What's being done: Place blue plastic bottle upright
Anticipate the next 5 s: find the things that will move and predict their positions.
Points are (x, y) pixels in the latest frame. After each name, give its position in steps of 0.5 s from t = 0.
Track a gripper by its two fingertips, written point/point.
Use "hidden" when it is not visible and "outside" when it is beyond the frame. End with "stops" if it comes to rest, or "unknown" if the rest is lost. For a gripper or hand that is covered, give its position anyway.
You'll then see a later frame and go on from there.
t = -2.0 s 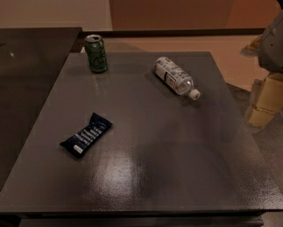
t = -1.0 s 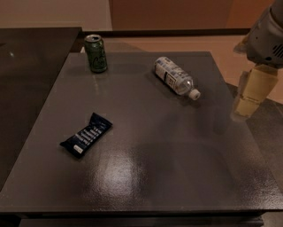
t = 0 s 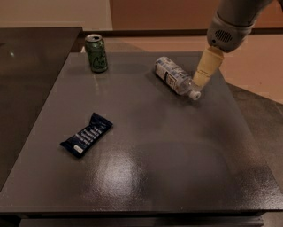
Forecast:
clear plastic bottle with blue label: (176, 78) (176, 78) (176, 78) (176, 78) (176, 78) (176, 76) (176, 72) (171, 61) (171, 55) (173, 55) (176, 63)
robot gripper with yellow fingers: (194, 91)/(213, 44) (179, 88)/(210, 52) (171, 90)/(213, 63) (165, 92)/(207, 70) (166, 94)/(201, 76) (172, 93)/(195, 79) (177, 87)/(193, 72) (176, 77)/(186, 60) (180, 71)/(185, 52) (187, 69)/(186, 48) (193, 71)/(181, 48)

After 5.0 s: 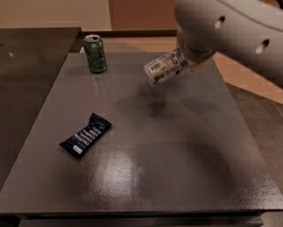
clear plastic bottle with blue label: (176, 63) (172, 59) (167, 56) (166, 52) (168, 52) (169, 51) (168, 49) (168, 53) (169, 58) (168, 62) (166, 63)
robot gripper with yellow fingers: (193, 71)/(181, 48) (188, 64)/(173, 42) (184, 57)/(166, 35) (179, 49)/(161, 33) (168, 42)/(171, 33) (158, 38)/(182, 32) (156, 38)/(182, 34) (156, 45)/(184, 37) (156, 51)/(183, 42) (155, 58)/(182, 46) (153, 59)/(180, 47)

